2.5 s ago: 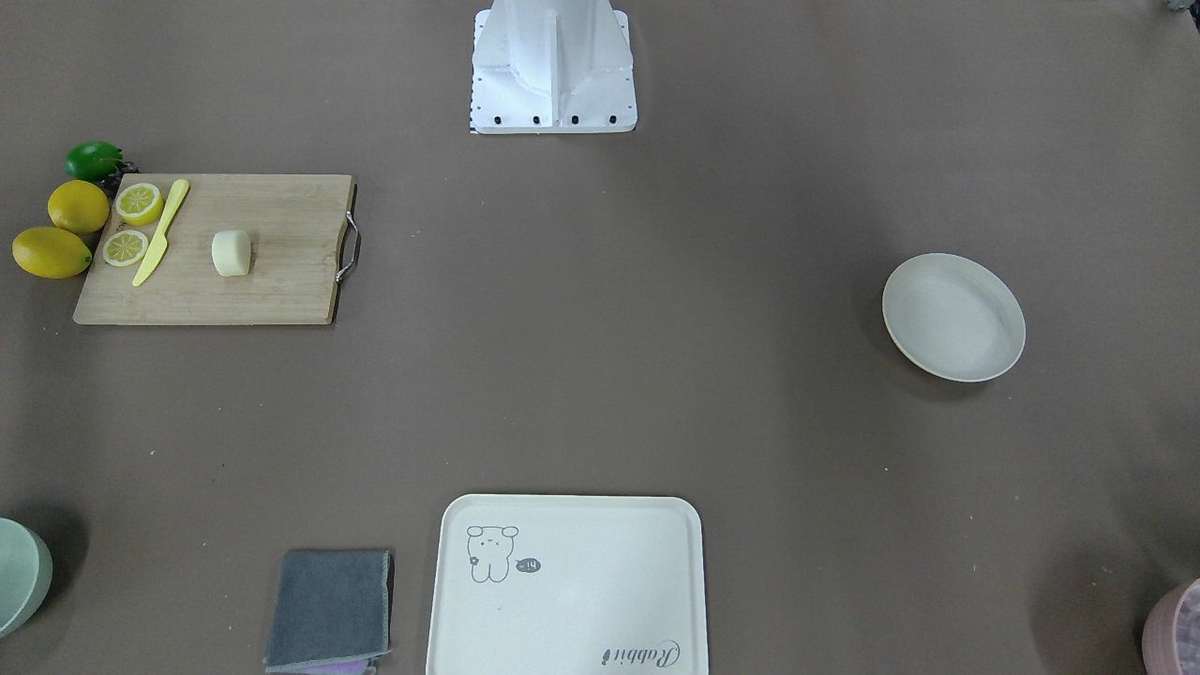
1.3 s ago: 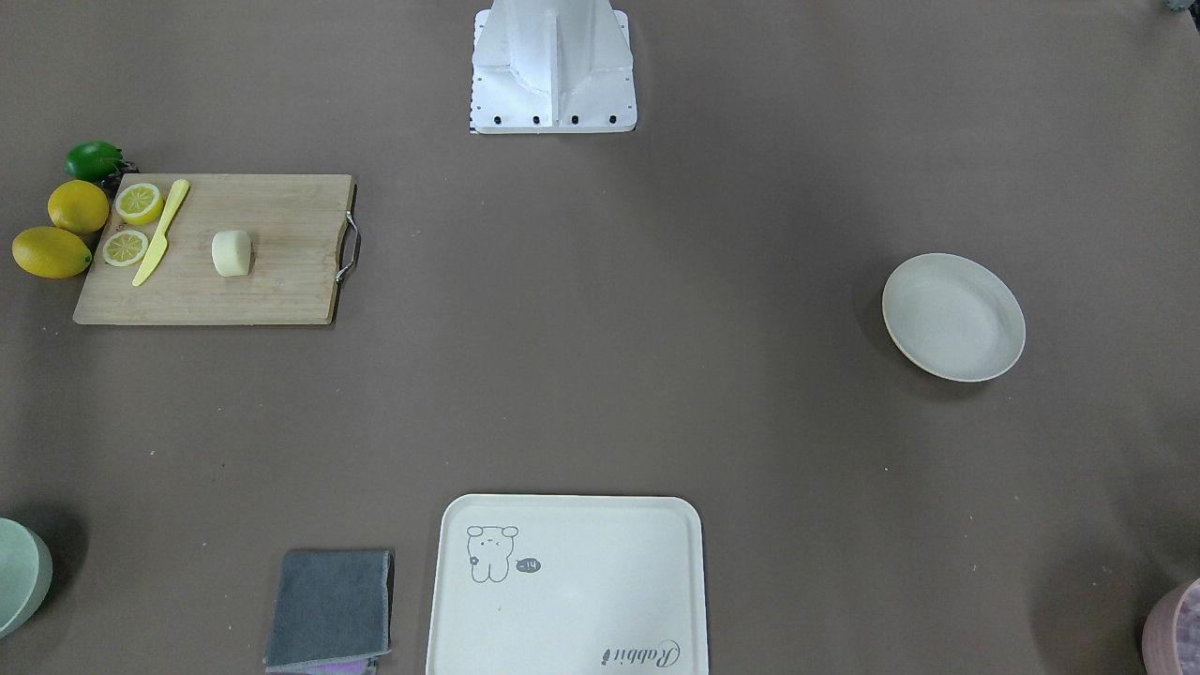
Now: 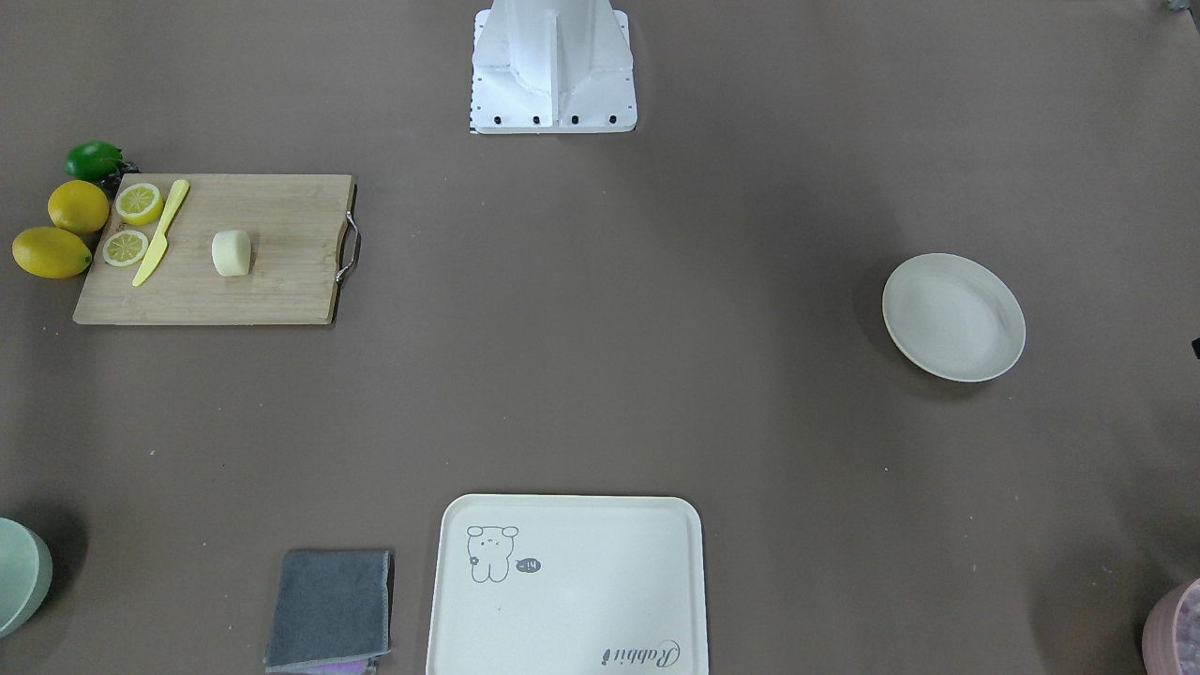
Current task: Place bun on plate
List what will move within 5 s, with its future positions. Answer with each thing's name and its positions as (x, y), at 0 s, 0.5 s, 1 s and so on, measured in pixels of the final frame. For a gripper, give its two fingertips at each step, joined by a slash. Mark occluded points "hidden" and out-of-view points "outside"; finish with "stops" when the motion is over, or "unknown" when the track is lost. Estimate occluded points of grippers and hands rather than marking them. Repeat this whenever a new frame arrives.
round white plate: (954, 317) (954, 317) (954, 317) (954, 317) (954, 317) (950, 319) (939, 331) (901, 338) (783, 331) (665, 324) (587, 317)
robot's left gripper: outside/(1197, 352) (1149, 359)/(1081, 339) (1084, 351)/(1023, 329) (1064, 355)/(1007, 332) (1036, 352)/(995, 334) (1011, 348)/(989, 338) (1010, 357)/(1005, 355) (965, 375)/(962, 374) (857, 387)/(853, 386) (734, 354)/(730, 353) (644, 319)/(641, 318)

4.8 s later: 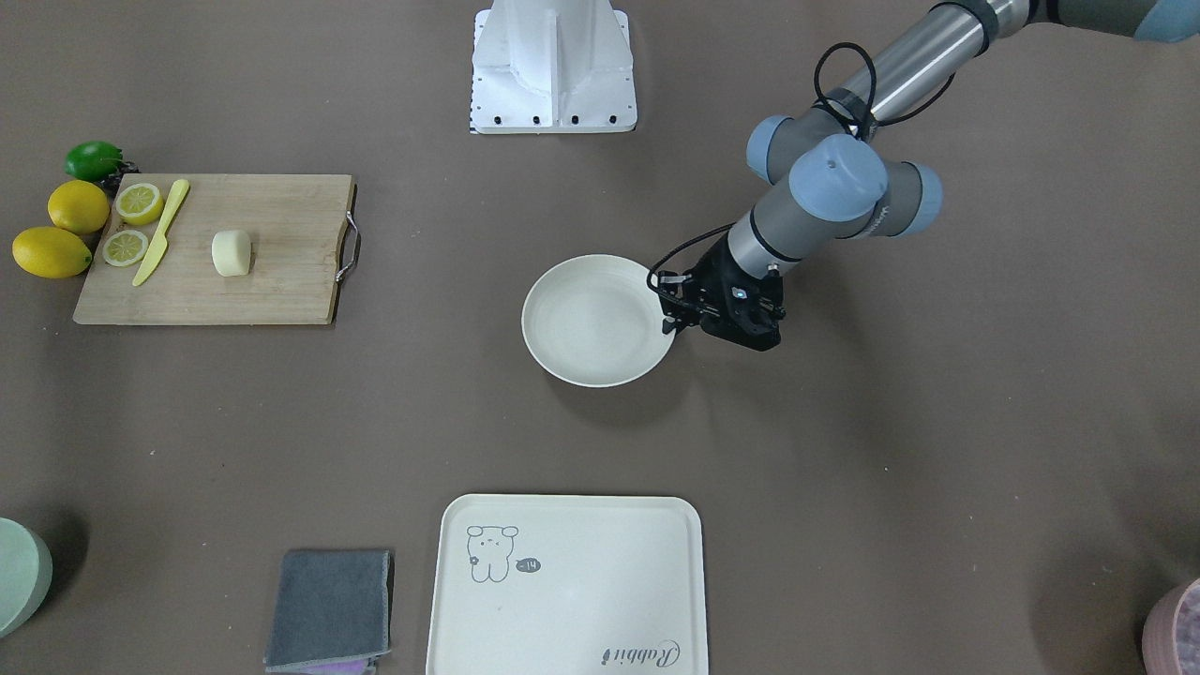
round white plate: (598, 321) (571, 313) (561, 309) stops
robot's left gripper: (672, 331)/(669, 330) (630, 312)/(626, 310) (677, 332)/(624, 311) (786, 373)/(724, 348) (882, 404)/(815, 379) (910, 406)/(841, 380) (917, 400)/(847, 375) (927, 399)/(857, 375) (931, 399)/(861, 376) (932, 402)/(862, 380) (926, 405)/(855, 384)
robot's right gripper: outside outside outside (29, 409)/outside (147, 372)/(70, 391) (192, 312)/(121, 328) (235, 274)/(172, 288) (265, 266)/(204, 275) (265, 259)/(209, 267) (264, 247)/(220, 254) (250, 253)/(243, 254)

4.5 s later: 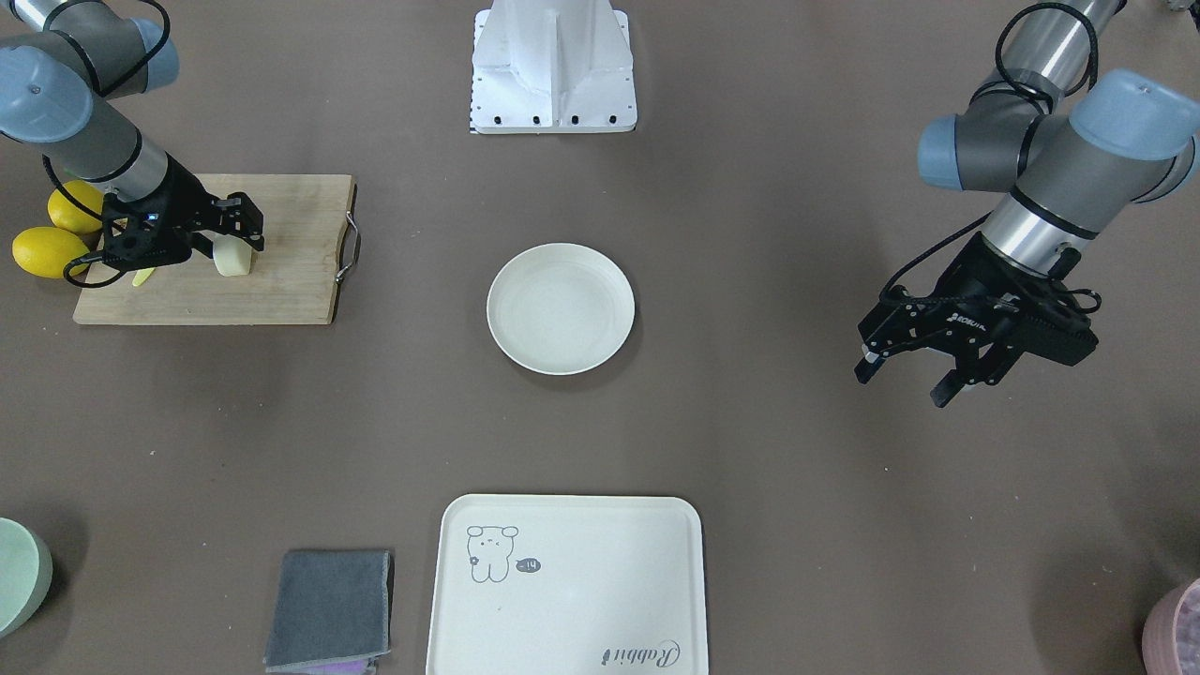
pale steamed bun: (231, 253) (252, 264) (273, 276) (310, 286) (417, 292) (504, 291) (548, 291) (553, 301) (558, 311) stops
robot's left gripper: (932, 402)/(862, 380) (926, 405)/(855, 384) (919, 404)/(848, 383) (913, 406)/(843, 385) (896, 416)/(827, 396) (881, 413)/(813, 391) (878, 411)/(811, 387) (879, 410)/(811, 385) (887, 413)/(819, 387) (959, 438)/(885, 421) (1146, 473)/(1066, 464)
robot's right gripper: (264, 247)/(221, 254) (250, 253)/(243, 254) (252, 262)/(245, 264) (312, 287)/(307, 289) (414, 300)/(408, 303) (520, 294)/(515, 296) (559, 284)/(554, 287) (576, 277)/(551, 288) (592, 263)/(532, 290) (553, 295)/(488, 321) (411, 360)/(338, 386)

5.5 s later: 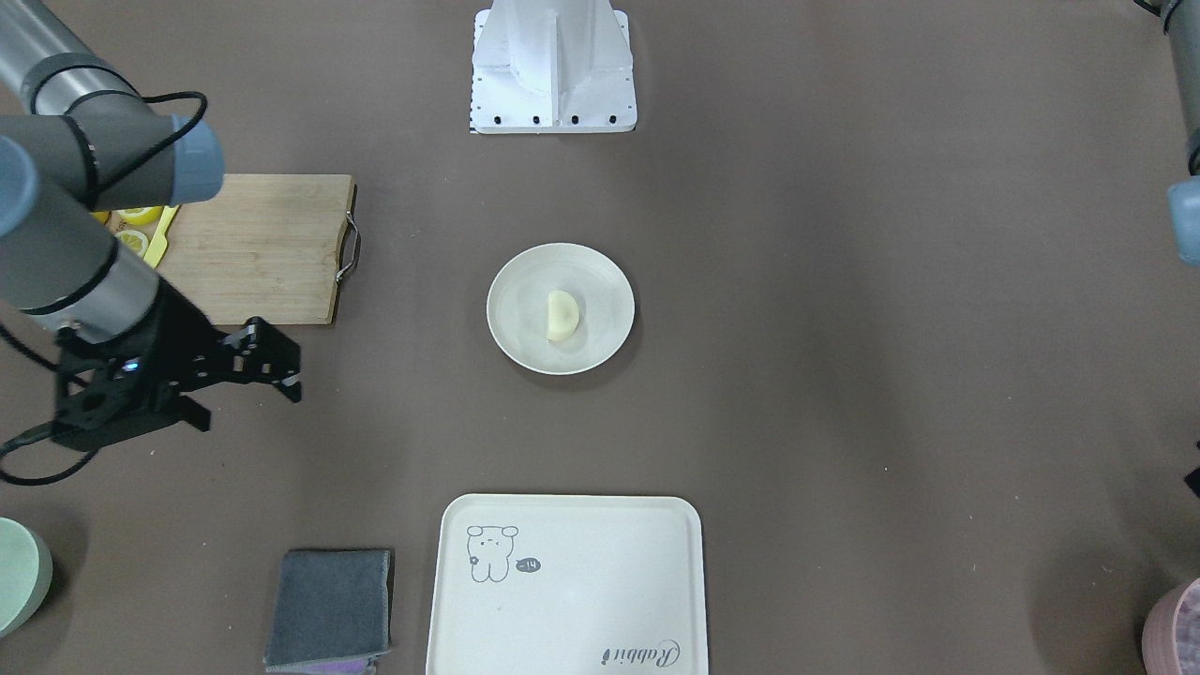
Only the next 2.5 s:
robot's right gripper: (205, 419)/(113, 445) outside outside outside stops

